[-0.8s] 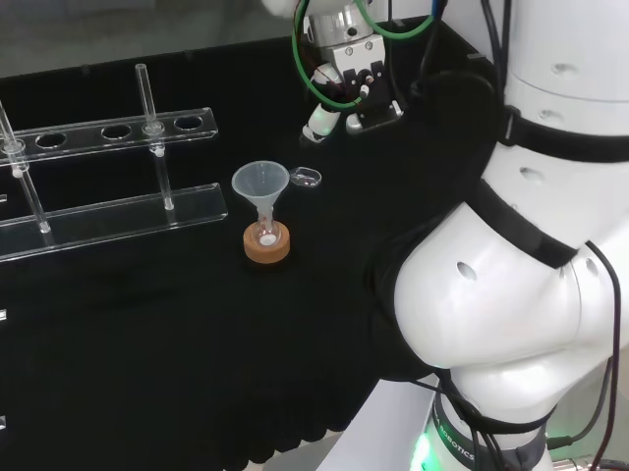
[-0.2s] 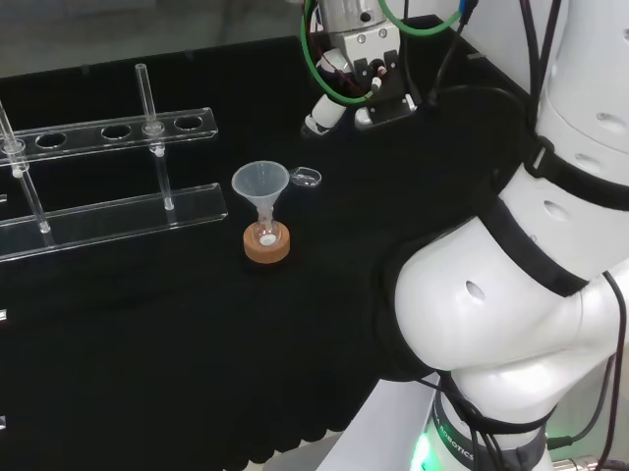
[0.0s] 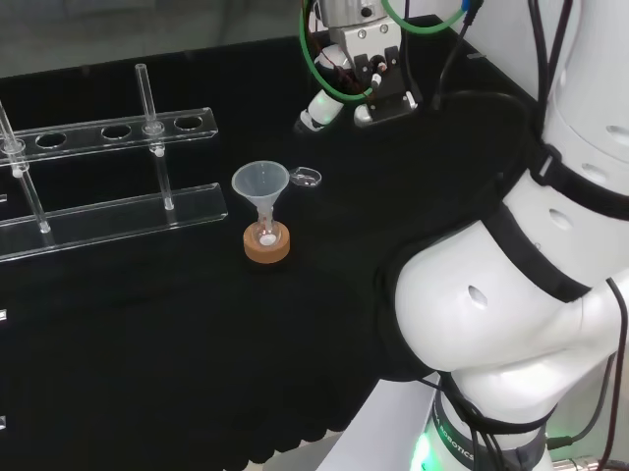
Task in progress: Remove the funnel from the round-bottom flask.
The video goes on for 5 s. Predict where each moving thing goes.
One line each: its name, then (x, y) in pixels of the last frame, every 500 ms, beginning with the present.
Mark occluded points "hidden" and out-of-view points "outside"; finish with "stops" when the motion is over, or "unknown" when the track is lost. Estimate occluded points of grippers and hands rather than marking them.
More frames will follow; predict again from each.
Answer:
robot's hand: (312, 105) (283, 116) (255, 129) (241, 149) (230, 157) (232, 176) (237, 178) (243, 185) (243, 189) (248, 193) (262, 187)

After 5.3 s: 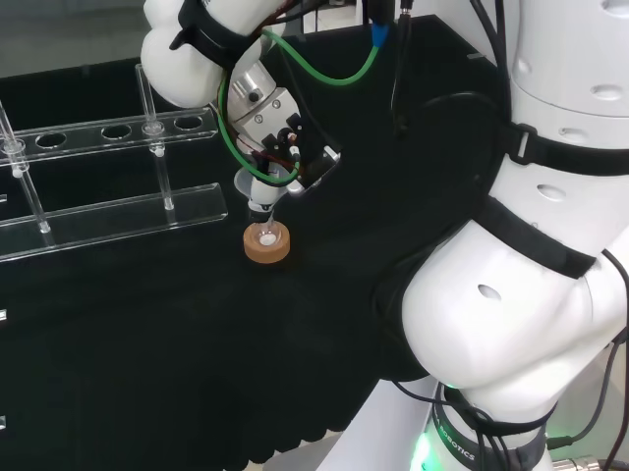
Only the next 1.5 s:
translucent plastic funnel: (262, 189) (264, 183) (265, 173) (259, 157)
robot's hand: (266, 188) (261, 185) (264, 176) (258, 161)

